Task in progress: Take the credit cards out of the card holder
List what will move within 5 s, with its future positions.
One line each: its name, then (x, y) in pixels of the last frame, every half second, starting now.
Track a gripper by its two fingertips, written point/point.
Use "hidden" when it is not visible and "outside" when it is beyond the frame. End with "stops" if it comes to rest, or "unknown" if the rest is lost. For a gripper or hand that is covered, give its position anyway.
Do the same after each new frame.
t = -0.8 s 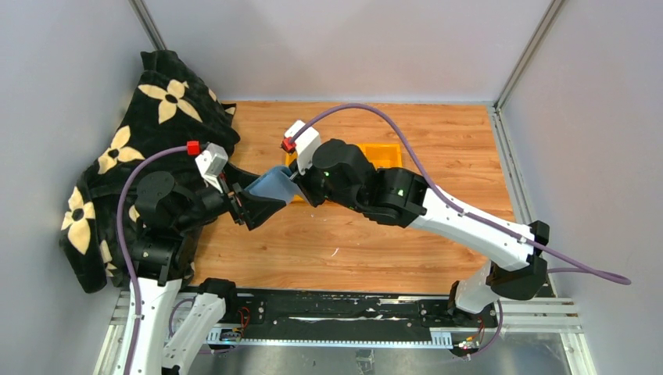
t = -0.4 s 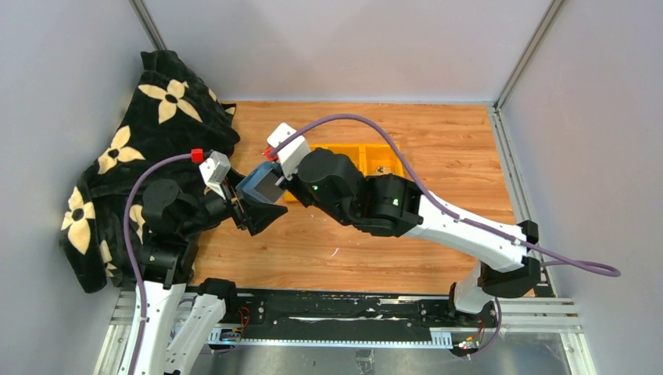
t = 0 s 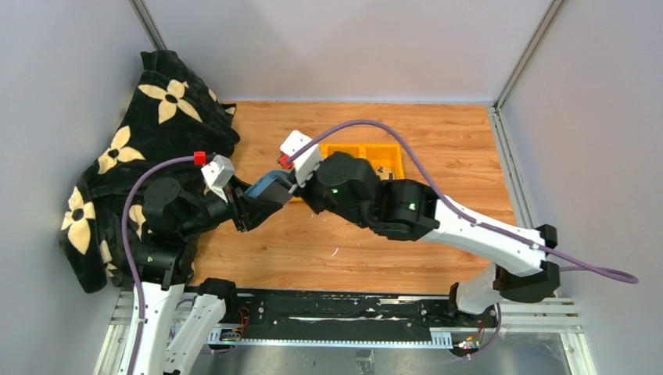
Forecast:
blue card holder: (270, 187) (285, 186) (287, 184) (287, 184) (293, 180) (293, 176) (290, 175) (288, 175) (292, 177) (294, 180) (292, 184)
black credit card: (273, 192) (281, 188) (280, 184) (279, 184) (283, 181) (283, 177) (281, 176) (283, 178) (285, 181) (288, 183) (308, 177)
robot's left gripper: (276, 192)/(282, 202) (277, 183)/(281, 191) (275, 181)/(280, 190) (273, 178)/(277, 184) (279, 179)/(280, 180) (277, 172)/(278, 173) (275, 171)/(276, 172) (281, 176)/(281, 178) (282, 178)/(282, 180) (282, 180)/(283, 182) (280, 176)/(280, 177)
robot's right gripper: (294, 179)/(294, 179) (305, 181)/(305, 181) (302, 181)/(302, 181) (302, 183)/(302, 183) (307, 185)/(308, 183) (342, 165)/(346, 156) (311, 171)/(312, 165) (299, 179)/(298, 174) (294, 179)/(294, 179) (295, 183)/(295, 183) (309, 186)/(309, 186)

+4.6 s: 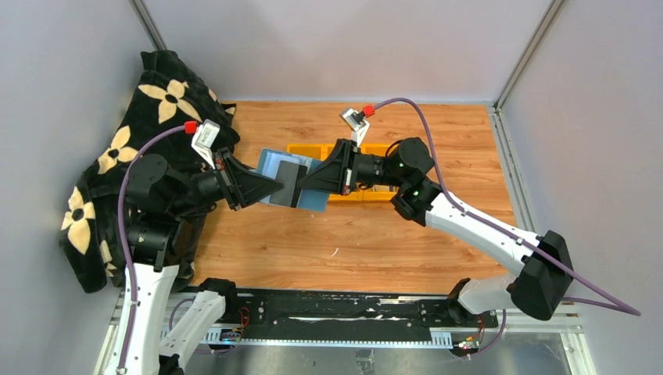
blue card holder: (294, 180) (292, 185) (290, 189) (289, 195) (292, 212) (296, 228) (301, 238) (305, 248) stops
black credit card: (288, 183) (311, 176) (334, 169) (352, 164) (347, 170) (342, 176) stops
robot's left gripper: (282, 180)/(283, 181) (279, 174)/(280, 176) (269, 171)/(270, 172) (275, 194)/(276, 196) (286, 213)/(287, 215) (295, 223)/(296, 225) (300, 221)/(305, 238) (305, 239)/(307, 252) (249, 170)/(274, 186) (226, 182)/(253, 185) (229, 177)/(255, 177)
robot's right gripper: (297, 184)/(297, 184) (314, 182)/(314, 182) (352, 163)/(352, 163) (357, 165)/(357, 165) (346, 164)/(346, 164) (342, 164)/(353, 163) (363, 164)/(376, 162) (384, 165)/(399, 165) (422, 177)/(448, 182) (458, 189)/(483, 202) (469, 182)/(494, 197)

